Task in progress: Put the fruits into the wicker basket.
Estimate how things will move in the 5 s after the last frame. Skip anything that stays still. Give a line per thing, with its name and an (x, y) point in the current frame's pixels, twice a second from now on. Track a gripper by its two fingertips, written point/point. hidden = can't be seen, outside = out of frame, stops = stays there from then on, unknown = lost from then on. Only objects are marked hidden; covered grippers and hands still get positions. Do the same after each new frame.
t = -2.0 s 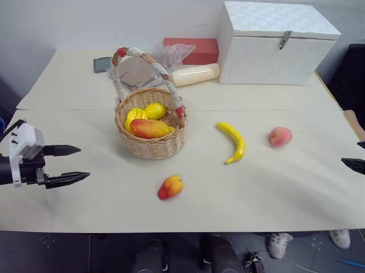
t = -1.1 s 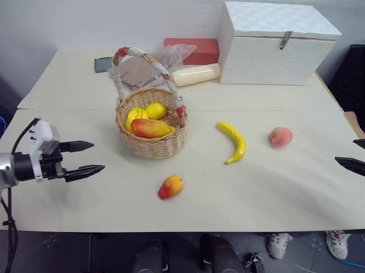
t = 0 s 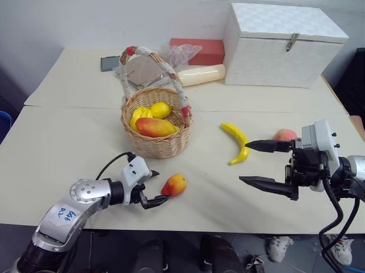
small red-yellow mango: (174, 186) (175, 186) (162, 188) (104, 117) (159, 109) (167, 117) (164, 118) (162, 118) (161, 118) (158, 119) (158, 117)
yellow banana: (240, 142) (241, 142) (238, 142) (241, 142) (240, 140) (239, 140) (236, 140) (238, 141) (242, 143) (218, 145) (169, 140)
pink peach: (285, 138) (286, 139) (282, 138) (287, 139) (285, 137) (283, 137) (281, 136) (279, 136) (278, 135) stops
wicker basket: (157, 115) (159, 115) (154, 116) (159, 115) (156, 114) (156, 114) (152, 115) (151, 115) (150, 115) (146, 116) (145, 115)
large red-yellow mango: (156, 127) (157, 127) (153, 127) (158, 127) (156, 127) (155, 127) (152, 128) (151, 128) (149, 128) (146, 128) (146, 126)
yellow lemon: (160, 110) (161, 110) (157, 111) (162, 110) (159, 110) (158, 110) (155, 110) (154, 110) (152, 110) (149, 111) (148, 109)
yellow ridged fruit: (141, 118) (143, 118) (138, 118) (143, 118) (140, 118) (140, 118) (137, 119) (135, 119) (134, 119) (130, 120) (130, 119)
left gripper: (160, 173)/(171, 196) (178, 176)/(188, 199) (166, 181)/(174, 196) (114, 112)/(121, 130) (156, 100)/(163, 116) (139, 98)/(148, 125) (152, 122)/(154, 155) (153, 121)/(155, 153) (147, 111)/(153, 143) (129, 107)/(139, 137) (99, 104)/(112, 132)
right gripper: (245, 145)/(239, 177) (239, 147)/(235, 180) (236, 150)/(237, 188) (236, 138)/(236, 174) (243, 137)/(236, 168) (273, 142)/(257, 165) (278, 138)/(258, 151) (266, 137)/(247, 143) (256, 138)/(244, 144) (223, 137)/(214, 145) (174, 130)/(168, 141)

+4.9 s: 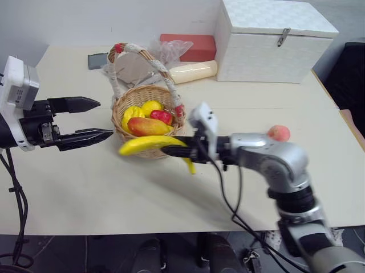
small red-yellow mango: (161, 118) (145, 116) (143, 106) (141, 107) (141, 107) hidden (144, 107) (144, 108) hidden hidden (141, 108)
yellow banana: (162, 148) (198, 107) (197, 89) (194, 99) (125, 93) (117, 91) (131, 103) (131, 102) (133, 102) (132, 102) (129, 103)
pink peach: (278, 134) (265, 132) (269, 133) (268, 132) (269, 131) (267, 131) (273, 133) (272, 133) (274, 133) (263, 132) (202, 121)
wicker basket: (148, 115) (132, 113) (129, 108) (129, 108) (129, 108) (127, 108) (133, 107) (134, 107) (135, 106) (135, 107) (132, 107)
large red-yellow mango: (149, 127) (134, 125) (141, 117) (140, 118) (140, 117) (137, 118) (143, 117) (143, 117) (145, 117) (144, 117) (141, 117)
yellow lemon: (152, 109) (135, 109) (127, 104) (126, 104) (127, 104) (124, 105) hidden hidden hidden hidden hidden
yellow ridged fruit: (133, 118) (117, 119) (114, 119) (114, 119) (115, 119) (112, 119) (118, 118) (118, 118) (119, 117) (119, 117) (116, 118)
left gripper: (101, 104)/(113, 132) (92, 102)/(108, 132) (89, 99)/(107, 129) (94, 96)/(112, 126) (93, 86)/(112, 119) (91, 89)/(110, 120) (102, 89)/(118, 118) (149, 114)/(154, 146) (165, 111)/(167, 143) (156, 106)/(161, 139) (113, 104)/(126, 131)
right gripper: (167, 137)/(160, 149) (203, 100)/(197, 108) (202, 82)/(195, 89) (199, 91)/(192, 101) (135, 84)/(127, 96) (117, 84)/(109, 92) (154, 88)/(139, 110) (283, 140)/(261, 148) (287, 129)/(266, 132) (269, 124)/(251, 132) (208, 114)/(189, 126)

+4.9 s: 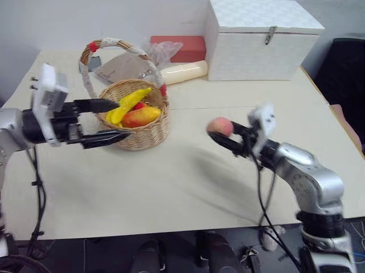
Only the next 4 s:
small red-yellow mango: (141, 108) hidden hidden (137, 108) (138, 107) (165, 97) hidden hidden hidden
yellow banana: (128, 103) (131, 103) (127, 103) (125, 102) (126, 101) (152, 90) (239, 96) (293, 113) (296, 118)
pink peach: (220, 128) (131, 94) (137, 96) (130, 99) (127, 98) (156, 85) (248, 95) (302, 115) (305, 120)
wicker basket: (131, 107) (134, 106) (132, 107) (129, 107) (129, 106) (159, 95) (242, 102) (292, 118) (295, 123)
large red-yellow mango: (141, 117) (143, 117) (142, 117) (139, 117) (140, 115) (166, 106) (244, 115) (290, 130) (292, 134)
yellow ridged fruit: (115, 118) (118, 117) (116, 118) (114, 119) (114, 118) (138, 105) (218, 106) (268, 115) (272, 117)
left gripper: (120, 105)/(131, 133) (86, 97)/(104, 124) (94, 92)/(111, 120) (102, 89)/(119, 116) (104, 89)/(121, 116) (129, 91)/(144, 119) (159, 92)/(168, 120) (166, 93)/(172, 121) (163, 98)/(168, 125)
right gripper: (226, 120)/(207, 132) (137, 89)/(119, 101) (147, 91)/(130, 110) (162, 84)/(142, 99) (164, 81)/(151, 88) (195, 75)/(186, 78) (285, 92)/(276, 92) (348, 128)/(331, 135) outside

